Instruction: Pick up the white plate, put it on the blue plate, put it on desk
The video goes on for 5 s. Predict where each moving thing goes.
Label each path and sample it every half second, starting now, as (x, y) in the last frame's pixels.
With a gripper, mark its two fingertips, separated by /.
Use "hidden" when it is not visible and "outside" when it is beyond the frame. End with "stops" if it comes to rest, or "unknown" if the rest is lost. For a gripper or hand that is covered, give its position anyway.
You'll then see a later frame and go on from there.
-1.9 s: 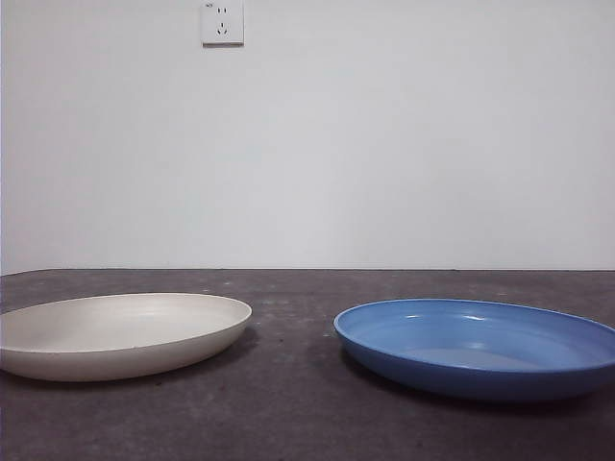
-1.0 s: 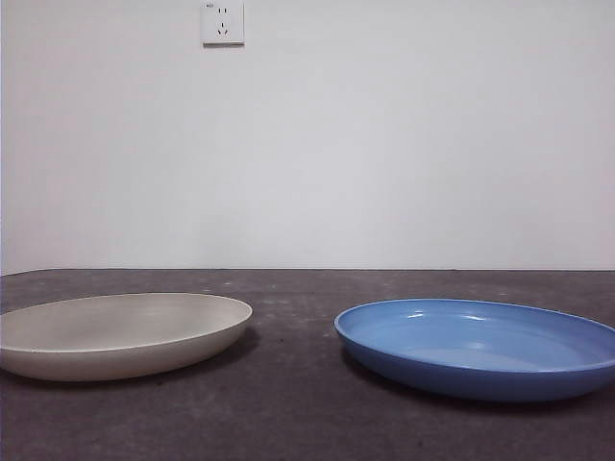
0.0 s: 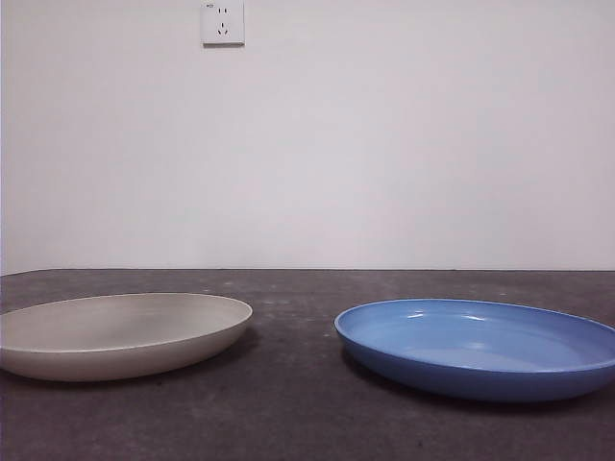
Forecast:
white plate: (119, 336) (119, 336) (119, 336) (119, 336) (119, 336) (119, 336) (120, 335) (128, 328) (137, 292) (224, 228) (352, 193)
left gripper: outside outside (97, 12)/(7, 109) (84, 124)/(2, 205) (80, 245)/(0, 305) (87, 282)/(0, 341) (65, 305)/(1, 340) (31, 324)/(6, 334) (36, 281)/(19, 298) (123, 218)/(108, 235) (233, 192)/(223, 210)

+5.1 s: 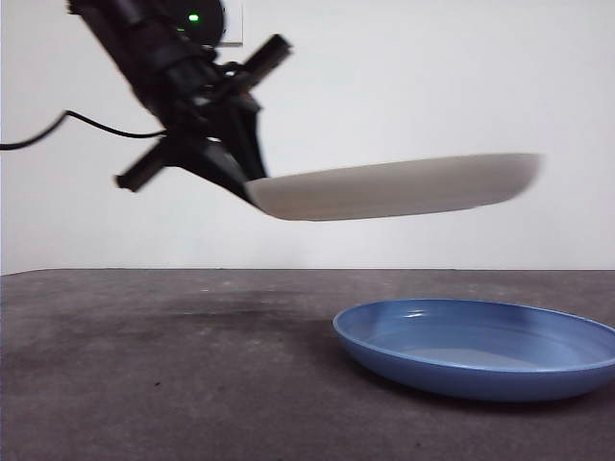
white plate: (394, 187) (486, 270) (494, 308) (486, 317) (473, 329) (457, 332) stops
blue plate: (479, 350) (479, 350) (479, 350) (478, 349) (475, 350) (464, 356) stops
left gripper: (267, 189)/(259, 208) (352, 263)/(349, 281) (362, 290)/(353, 305) (365, 294)/(348, 310) (396, 278)/(332, 311) (424, 229)/(328, 284) (417, 172)/(323, 232) (406, 124)/(312, 186) outside outside outside

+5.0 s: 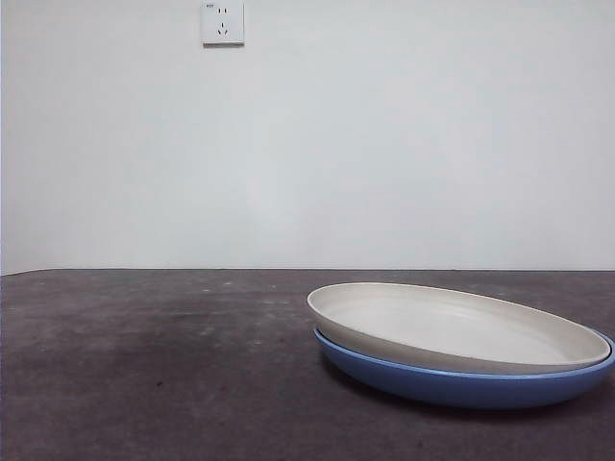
white plate: (457, 333) (457, 333) (457, 333) (457, 333) (457, 334) (454, 335) (454, 335) (439, 327) (402, 311) (326, 271) (292, 286)
blue plate: (464, 356) (464, 356) (464, 356) (464, 356) (464, 357) (461, 358) (461, 357) (448, 348) (413, 327) (336, 288) (301, 304)
right gripper: outside outside (565, 106)/(613, 141) (524, 257)/(613, 290) (508, 318)/(601, 347) (540, 342)/(579, 350) (554, 349)/(573, 349) (544, 329)/(563, 328) (509, 290)/(528, 284) (437, 266)/(455, 266) (407, 288)/(425, 288)

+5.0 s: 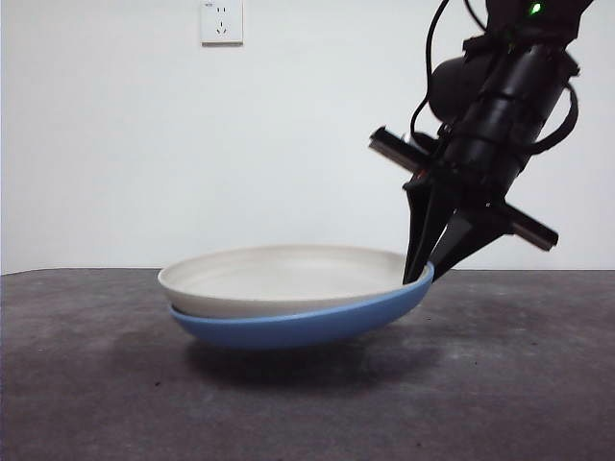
white plate: (292, 284) (292, 321) (292, 321) (298, 324) stops
blue plate: (301, 303) (298, 338) (298, 338) (303, 342) stops
right gripper: (407, 286)/(425, 286) (406, 326)/(424, 326) (405, 326)/(425, 326) (416, 329)/(459, 342) (428, 211)/(512, 243) outside outside outside outside outside outside

